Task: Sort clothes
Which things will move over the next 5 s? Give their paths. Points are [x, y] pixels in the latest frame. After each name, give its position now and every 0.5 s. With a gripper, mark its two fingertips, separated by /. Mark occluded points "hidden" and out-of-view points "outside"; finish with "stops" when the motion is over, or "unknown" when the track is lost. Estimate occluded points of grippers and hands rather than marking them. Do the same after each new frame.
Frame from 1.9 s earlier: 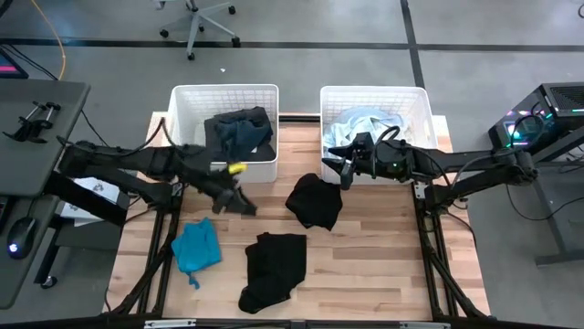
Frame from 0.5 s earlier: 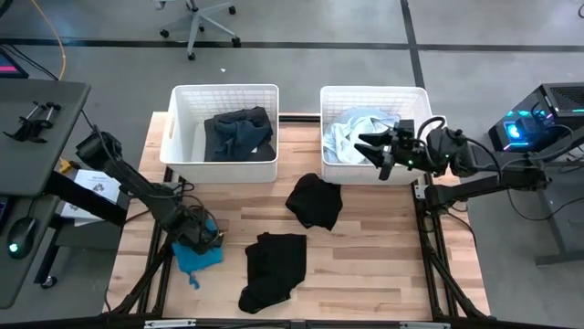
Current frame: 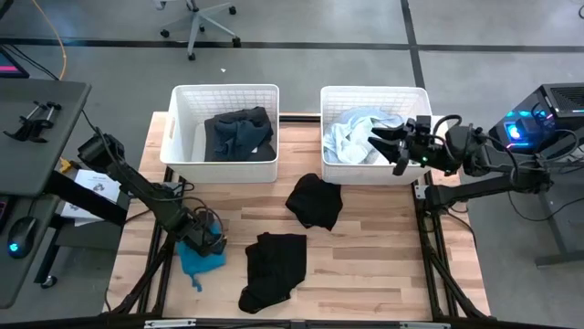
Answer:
bright blue garment: [200, 252] [230, 238] [262, 206] [276, 184] [280, 173] [301, 160] [358, 133] [376, 128] [369, 135] [370, 136] [372, 140]
robot's left gripper: [206, 244]/[209, 245] [231, 236]/[232, 236] [266, 206]/[266, 206] [277, 176]/[277, 176] [277, 175]/[277, 175] [275, 174]/[277, 176] [274, 175]/[276, 178] [275, 182]/[278, 185] stops
robot's right gripper: [368, 138]/[371, 130] [355, 159]/[359, 151] [335, 194]/[334, 184] [297, 193]/[298, 185] [281, 191]/[283, 186] [317, 156]/[317, 156] [391, 122]/[391, 122] [364, 148]/[365, 147] [367, 147]/[376, 140] [357, 134]/[367, 129] [361, 142]/[370, 140]

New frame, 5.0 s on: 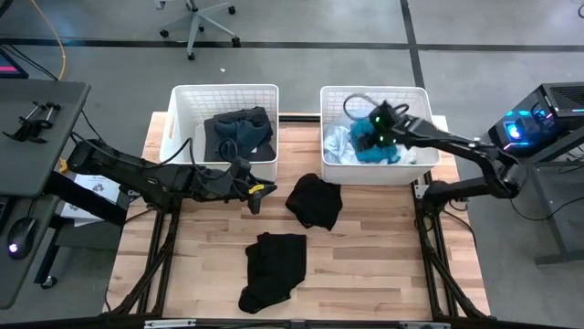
large black garment: [273, 270] [273, 270] [273, 270] [273, 270] [272, 262] [268, 226] [263, 174] [257, 143] [242, 142] [225, 138] [222, 138]
robot's left gripper: [274, 183]/[276, 186] [265, 221]/[265, 225] [270, 249]/[267, 256] [271, 264]/[262, 278] [263, 252]/[261, 261] [248, 238]/[248, 239] [251, 176]/[251, 176] [221, 99]/[221, 99] [198, 120]/[198, 120] [199, 128]/[201, 129] [204, 111]/[214, 116]
robot's right gripper: [361, 142]/[370, 140] [360, 113]/[368, 109] [336, 148]/[343, 141] [326, 162]/[333, 155] stops

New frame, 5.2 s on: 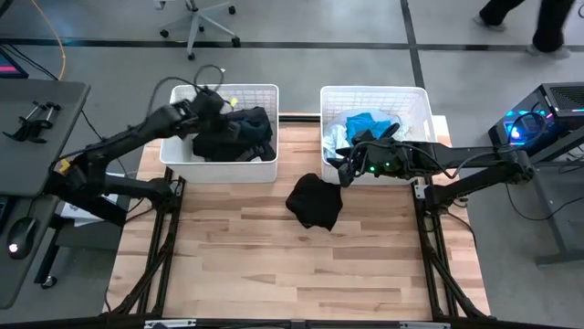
small black garment: [315, 201] [315, 201] [315, 201] [315, 202] [314, 206] [312, 211] [326, 186] [373, 126] [381, 136] [379, 138] [351, 134]
robot's left gripper: [221, 120]/[229, 124] [226, 145]/[231, 148] [228, 119]/[233, 121] [239, 135]/[244, 137] [240, 136]/[245, 139] [238, 138]/[242, 141] [236, 140]/[240, 143] [243, 133]/[247, 135] stops
robot's right gripper: [328, 160]/[335, 152] [326, 166]/[332, 157] [321, 216]/[319, 202] [301, 209]/[303, 198] [304, 218]/[307, 210] [305, 217]/[306, 216] [313, 193]/[313, 193] [384, 108]/[384, 108] [377, 125]/[378, 125] [365, 146]/[372, 142] [366, 145]/[372, 142]

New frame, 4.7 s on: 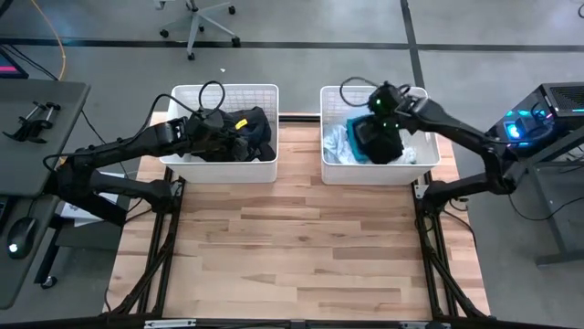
small black garment: [378, 139] [333, 131] [289, 124] [245, 116] [242, 135] stops
robot's left gripper: [244, 136]/[249, 138] [244, 136]/[249, 139] [250, 121]/[253, 126] [217, 111]/[219, 117] [208, 120]/[211, 127] [204, 123]/[206, 129] [204, 122]/[206, 127] [203, 120]/[205, 123] [203, 118]/[204, 120] [199, 116]/[200, 119] [194, 116]/[195, 118]
robot's right gripper: [365, 128]/[374, 123] [367, 145]/[368, 144] [320, 90]/[320, 90] [244, 106]/[244, 105] [238, 126]/[242, 123] [309, 150]/[314, 139] [373, 193]/[378, 184] [392, 188]/[391, 181] [384, 187]/[382, 183] [375, 178]/[374, 177] [374, 186]/[374, 186]

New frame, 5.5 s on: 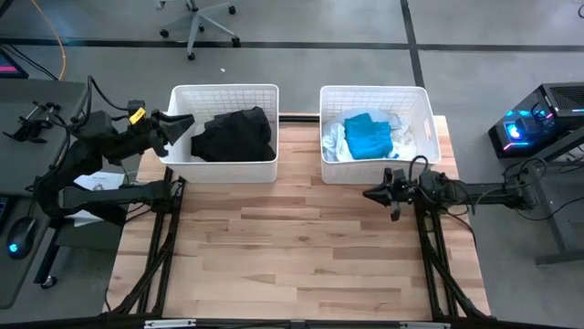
robot's left gripper: [194, 116]/[195, 119] [182, 128]/[184, 132] [199, 169]/[198, 173] [211, 174]/[207, 180] [165, 171]/[158, 176] [217, 181]/[212, 183] [228, 186]/[226, 191] stops

